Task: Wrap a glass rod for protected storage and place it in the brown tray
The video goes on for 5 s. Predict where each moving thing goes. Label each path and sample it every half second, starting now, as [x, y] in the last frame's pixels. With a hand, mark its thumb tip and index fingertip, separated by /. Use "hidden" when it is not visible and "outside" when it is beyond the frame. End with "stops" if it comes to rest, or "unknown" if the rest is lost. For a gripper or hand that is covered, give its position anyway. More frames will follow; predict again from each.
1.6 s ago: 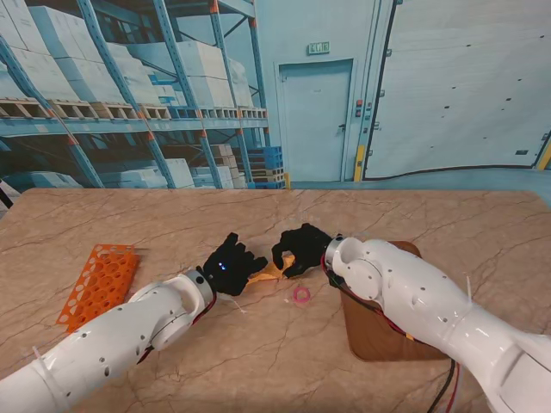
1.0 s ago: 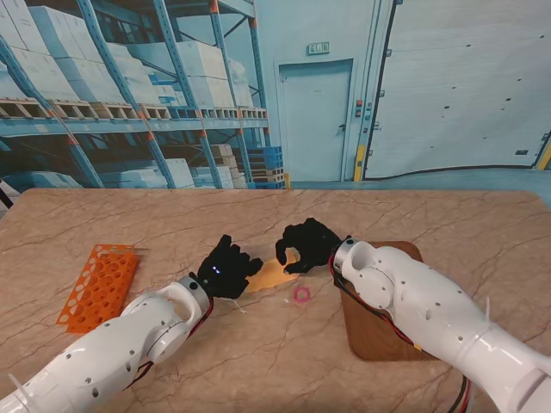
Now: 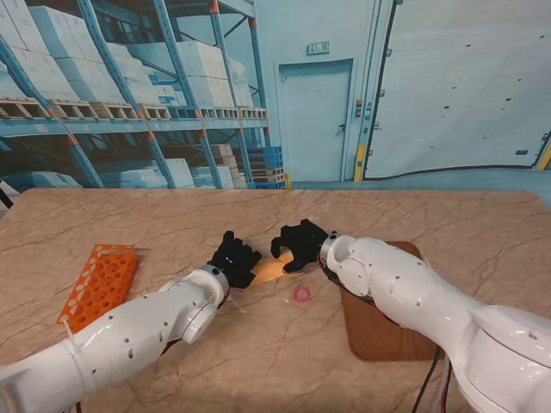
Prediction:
orange cloth: [269, 268] [266, 268] [264, 267] [264, 266] [265, 264] [265, 262] [266, 258] stops
left hand: [253, 276]/[259, 254] [254, 277]/[257, 252] [255, 277]/[255, 250] [261, 274]/[258, 245] [265, 275]/[259, 245] [268, 271]/[263, 243] [269, 264]/[270, 242] [267, 262]/[267, 239] [265, 264]/[264, 239] [264, 264]/[272, 244] [265, 264]/[275, 246]
right hand: [286, 269]/[275, 256] [283, 267]/[275, 256] [279, 264]/[274, 256] [279, 261]/[274, 255] stops

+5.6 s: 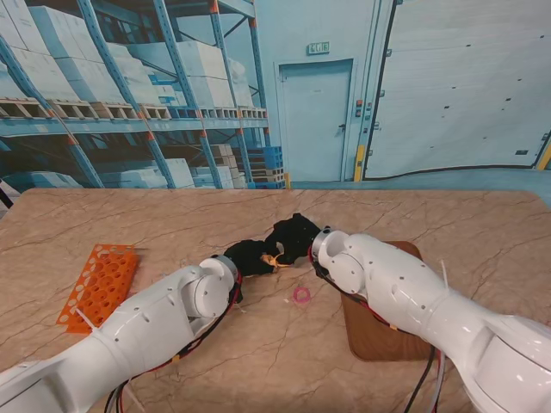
orange cloth: [267, 261] [269, 264] [275, 262] [278, 264] [278, 263] [279, 265] [278, 271] [278, 273] [278, 270] [277, 265] [276, 260]
left hand: [272, 269]/[275, 250] [275, 270]/[280, 251] [277, 269]/[281, 250] [283, 272]/[286, 250] [283, 270]/[285, 248] [286, 276]/[286, 251] [288, 278]/[284, 252] [290, 274]/[284, 252] [290, 269]/[285, 249] [288, 263]/[286, 244] [287, 256]/[287, 239]
right hand: [278, 260]/[275, 253] [280, 260]/[273, 247] [287, 260]/[282, 247] [294, 256]/[286, 242] [294, 257]/[292, 248] [293, 259]/[292, 250] [290, 263]/[288, 254] [289, 263]/[286, 254] [293, 260]/[290, 248] [300, 256]/[296, 239] [307, 252]/[301, 231]

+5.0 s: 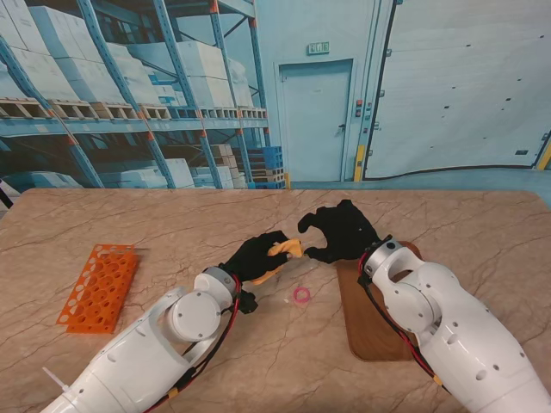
orange cloth: [276, 260] [268, 265] [260, 271] [256, 270] [254, 270] [251, 269] [250, 267] [250, 267] [248, 266] stops
pink elastic band: [301, 294] [301, 294] [301, 294] [301, 294] [302, 295] [302, 297] [305, 300] [308, 303] [308, 305] [308, 309] [309, 310]
left hand: [287, 256]/[287, 239] [278, 263]/[280, 245] [269, 270]/[272, 252] [266, 269]/[268, 251] [263, 268]/[265, 250] [262, 266]/[262, 249] [261, 265]/[261, 248] [260, 264]/[260, 247] [259, 263]/[258, 246] stops
right hand: [307, 252]/[301, 231] [306, 271]/[300, 251] [306, 292]/[298, 273] [305, 290]/[295, 269] [304, 292]/[293, 271] [301, 298]/[291, 277] [304, 301]/[292, 279] [306, 305]/[293, 282] [308, 309]/[294, 286] [308, 316]/[294, 294] [309, 315]/[300, 297]

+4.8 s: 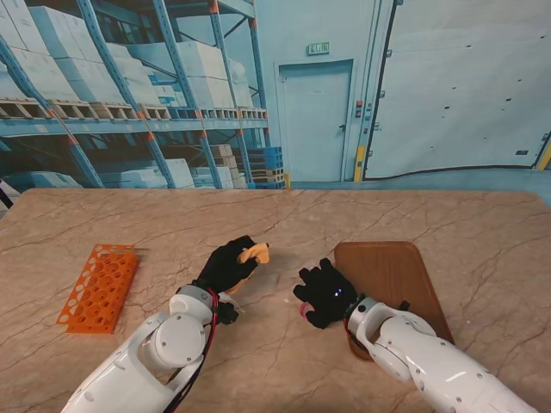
orange cloth: [246, 264] [244, 262] [246, 263] [249, 267] [257, 272] [265, 276] [268, 278] stops
pink elastic band: [308, 310] [310, 311] [312, 313] [309, 308] [298, 283] [288, 263] [288, 263] [291, 265] [290, 265] [293, 266] [295, 265]
left hand: [257, 262]/[256, 244] [255, 260]/[254, 243] [256, 261]/[256, 243] [259, 264]/[259, 247] [267, 270]/[269, 252] [275, 274]/[277, 256] [279, 275]/[282, 256] [289, 281]/[285, 257] [292, 268]/[285, 257] stops
right hand: [308, 315]/[300, 295] [309, 314]/[301, 299] [312, 313]/[304, 299] [309, 306]/[301, 291] [299, 278]/[295, 268] [292, 258]/[290, 250] [292, 258]/[291, 251] [293, 260]/[292, 253] [293, 261]/[292, 254] [294, 262]/[295, 253] [304, 259]/[304, 249]

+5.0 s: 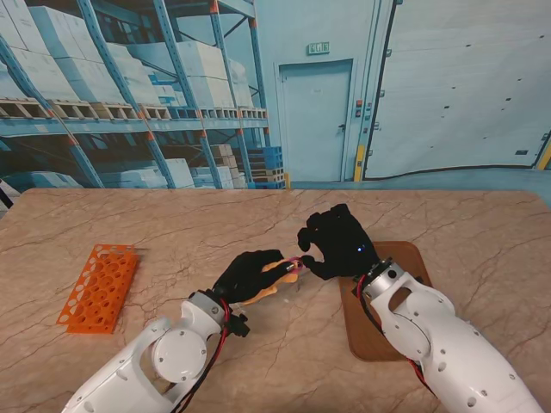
right hand: [304, 259]/[304, 249] [298, 258]/[296, 251] [297, 257]/[297, 252] [308, 262]/[304, 256] [309, 265]/[303, 256] [306, 266]/[301, 256] [304, 266]/[301, 257] [302, 267]/[301, 257] [300, 268]/[299, 257] [296, 274]/[295, 257] [294, 276]/[293, 258]

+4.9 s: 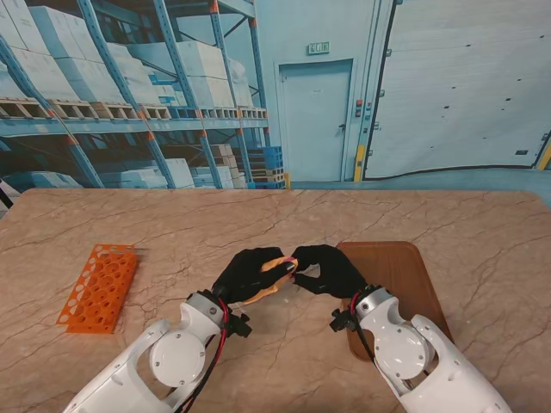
left hand: [293, 265]/[284, 256] [288, 257]/[279, 250] [287, 254]/[278, 248] [288, 255]/[279, 250] [290, 260]/[282, 254] [294, 264]/[284, 257] [296, 268]/[285, 259] [296, 269]/[286, 260] stops
right hand: [294, 277]/[293, 257] [295, 273]/[294, 259] [296, 275]/[295, 263] [300, 276]/[297, 268] [303, 274]/[301, 266] [306, 273]/[302, 266] [308, 270]/[303, 264] [310, 266]/[305, 260] [311, 263]/[307, 257] [311, 263]/[307, 257] [307, 265]/[305, 257]

